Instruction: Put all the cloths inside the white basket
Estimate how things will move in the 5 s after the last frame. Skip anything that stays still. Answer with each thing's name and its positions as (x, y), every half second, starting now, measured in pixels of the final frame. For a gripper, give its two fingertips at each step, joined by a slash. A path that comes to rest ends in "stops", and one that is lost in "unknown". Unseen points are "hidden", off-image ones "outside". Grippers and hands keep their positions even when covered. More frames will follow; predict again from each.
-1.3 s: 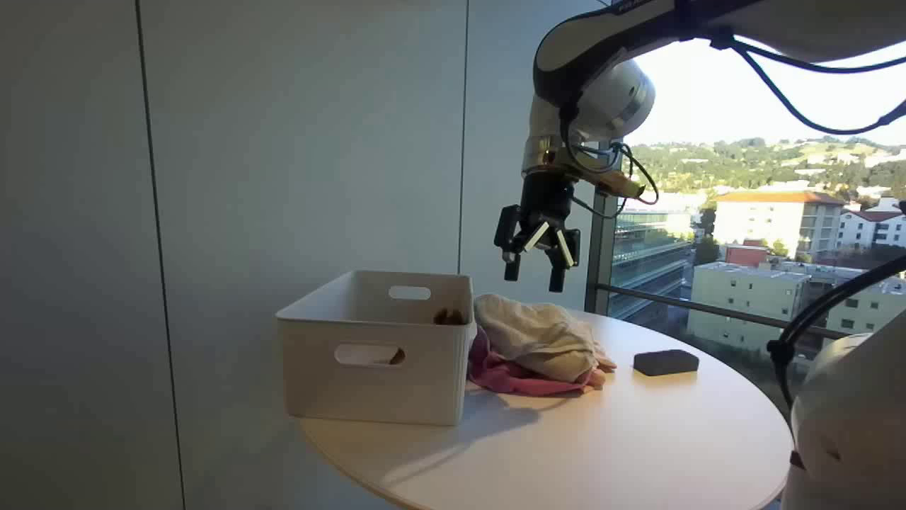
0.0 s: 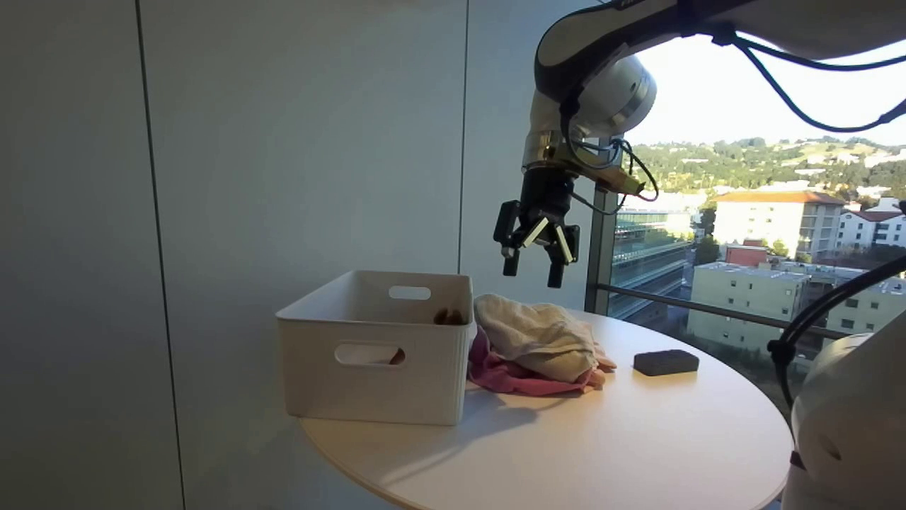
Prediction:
beige cloth: (537, 334) (537, 334) (537, 335) (537, 338) (545, 348) (561, 348) (565, 332) (546, 293) (520, 218) (474, 137) (371, 118)
pink cloth: (518, 371) (518, 371) (518, 371) (519, 372) (525, 374) (542, 369) (548, 356) (534, 328) (520, 268) (474, 195) (369, 186)
peach cloth: (569, 370) (569, 370) (569, 370) (570, 370) (575, 372) (585, 369) (592, 355) (579, 333) (552, 299) (511, 240) (403, 234)
gripper: (554, 287)/(513, 278) (554, 287)/(513, 278) (547, 291)/(505, 284) (565, 321)/(524, 318) (597, 370)/(554, 376) (599, 368)/(572, 371) (611, 361)/(594, 359) (570, 306)/(555, 302) (562, 225)/(546, 222) (513, 139)/(497, 137) (414, 129)/(398, 126)

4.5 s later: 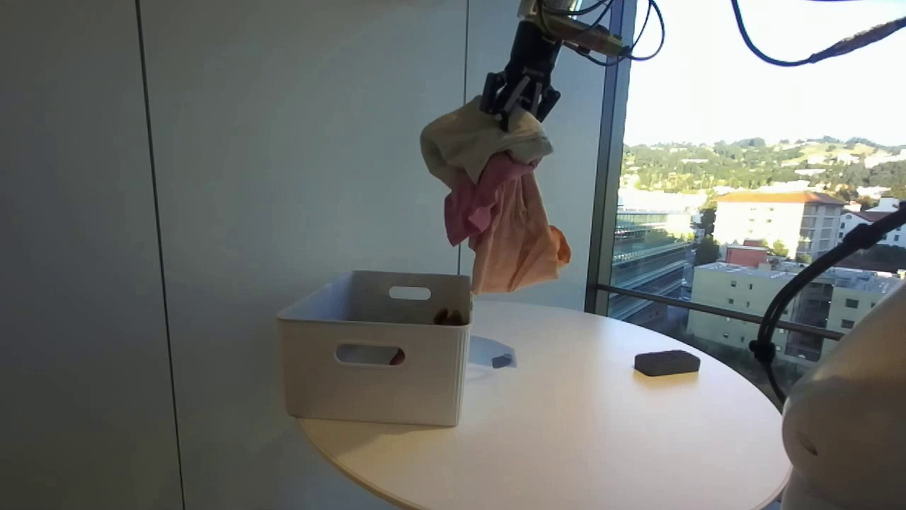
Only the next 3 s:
beige cloth: (481, 139) (378, 119) (396, 203) (421, 289) (426, 299) stops
pink cloth: (481, 195) (377, 186) (385, 263) (401, 343) (410, 354) stops
peach cloth: (518, 241) (411, 234) (401, 300) (399, 368) (407, 375) stops
white basket: (375, 347) (375, 347) (375, 347) (377, 347) (393, 347) stops
gripper: (518, 144)/(503, 141) (421, 125)/(405, 122) (392, 247)/(375, 245) (458, 296)/(445, 298) (469, 307)/(455, 311) (464, 280)/(438, 281) (475, 195)/(445, 182)

